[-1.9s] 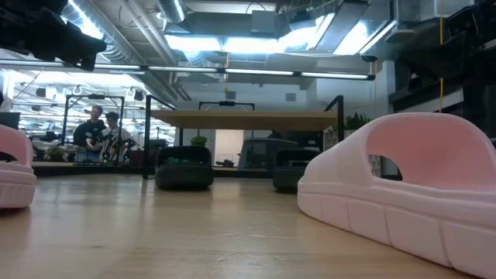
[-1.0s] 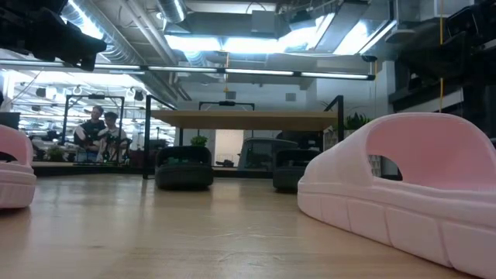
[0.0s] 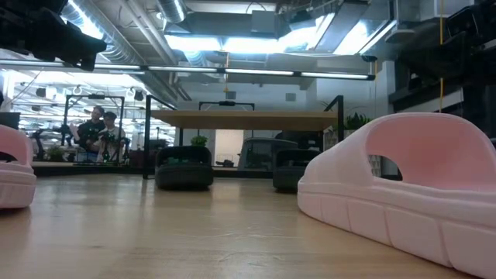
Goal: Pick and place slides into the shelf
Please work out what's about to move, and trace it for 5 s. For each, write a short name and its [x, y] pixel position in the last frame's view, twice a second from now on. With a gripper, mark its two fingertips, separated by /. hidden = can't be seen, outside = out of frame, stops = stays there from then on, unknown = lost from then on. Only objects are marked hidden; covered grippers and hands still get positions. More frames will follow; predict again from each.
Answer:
robot's left gripper: [104, 47]/[104, 47] [104, 47]/[104, 47] [108, 24]/[108, 24] [110, 24]/[110, 24] [131, 14]/[131, 14] [139, 1]/[139, 1] [151, 27]/[151, 27] [160, 32]/[160, 32] [163, 56]/[163, 56] [167, 67]/[167, 67] [166, 70]/[166, 70]
robot's right gripper: [398, 51]/[397, 52] [398, 51]/[397, 52] [398, 51]/[397, 52] [402, 48]/[401, 49] [400, 37]/[399, 37] [376, 23]/[376, 24] [371, 5]/[370, 5] [352, 3]/[352, 3] [316, 42]/[316, 42] [305, 76]/[304, 76] [299, 116]/[299, 115]

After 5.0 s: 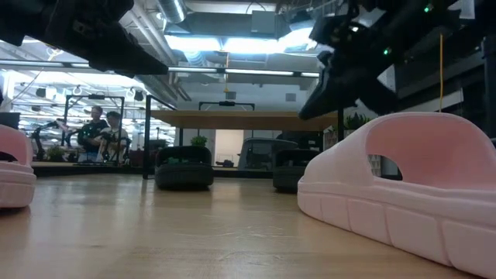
black slide sandal: [301, 170] [301, 170] [301, 170] [301, 170] [301, 170] [301, 170] [300, 169] [299, 168] [296, 152] [296, 121] [300, 88]
robot's right gripper: [299, 116]/[299, 115] [297, 129]/[296, 123] [298, 145]/[298, 136] [295, 147]/[296, 139] [293, 151]/[294, 143] [293, 155]/[294, 147] [295, 155]/[295, 150] [295, 152]/[295, 151] [285, 131]/[286, 130] [278, 105]/[278, 104] [280, 96]/[280, 95]

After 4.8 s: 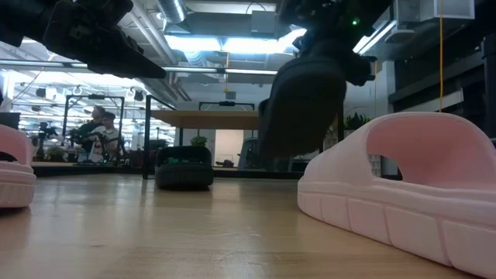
black slide sandal: [301, 109] [298, 57] [303, 57] [302, 51] [302, 56] [305, 71] [307, 76] [305, 80] [300, 81] [299, 85] [302, 96]
robot's right gripper: [280, 102]/[279, 101] [284, 54]/[284, 54] [295, 38]/[295, 37] [292, 36]/[292, 35] [296, 54]/[296, 53] [297, 62]/[297, 61] [299, 66]/[299, 66] [298, 72]/[298, 72] [294, 73]/[294, 73] [293, 78]/[293, 78] [297, 87]/[297, 86]

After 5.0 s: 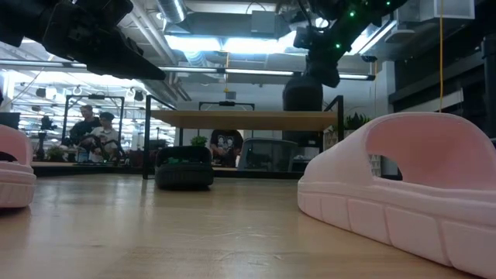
black slide sandal: [302, 96] [306, 98] [307, 98] [308, 99] [309, 100] [310, 102] [311, 101] stops
robot's right gripper: [297, 87]/[297, 86] [300, 90]/[300, 89] [300, 90]/[300, 89] [301, 90]/[301, 89] [301, 91]/[301, 89] [302, 92]/[302, 90] [306, 93]/[306, 91] [306, 92]/[306, 90] [313, 91]/[313, 89] [311, 91]/[311, 89] [302, 80]/[302, 79]

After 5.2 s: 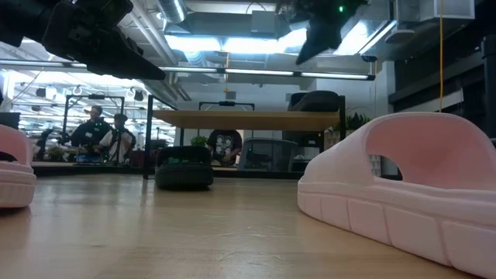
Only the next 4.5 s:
robot's left gripper: [164, 76]/[164, 76] [164, 76]/[164, 76] [165, 73]/[165, 73] [187, 63]/[187, 63] [198, 76]/[198, 76] [173, 110]/[173, 110] [176, 113]/[176, 113] [179, 112]/[179, 117] [179, 128]/[179, 134] [181, 133]/[182, 140]
robot's right gripper: [295, 61]/[295, 60] [296, 71]/[296, 71] [310, 65]/[310, 65] [342, 55]/[341, 55] [351, 60]/[351, 60] [352, 61]/[351, 61] [352, 62]/[351, 62] [352, 65]/[352, 65] stops

